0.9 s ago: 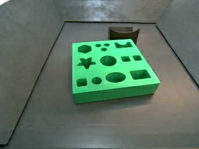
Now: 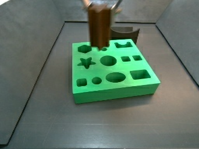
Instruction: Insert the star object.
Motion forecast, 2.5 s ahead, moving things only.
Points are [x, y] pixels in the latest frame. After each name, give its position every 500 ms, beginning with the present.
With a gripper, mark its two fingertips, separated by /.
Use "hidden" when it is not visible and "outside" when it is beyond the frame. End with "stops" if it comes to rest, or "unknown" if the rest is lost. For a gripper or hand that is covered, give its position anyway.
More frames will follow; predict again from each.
brown star peg: [99, 27] [93, 40] [87, 46] [85, 48] [86, 51] [86, 58]
robot gripper: [89, 22]/[111, 24] [82, 37]/[104, 38] [77, 44]/[98, 44] [75, 46]/[96, 46] [75, 49]/[97, 49] [76, 55]/[96, 56]

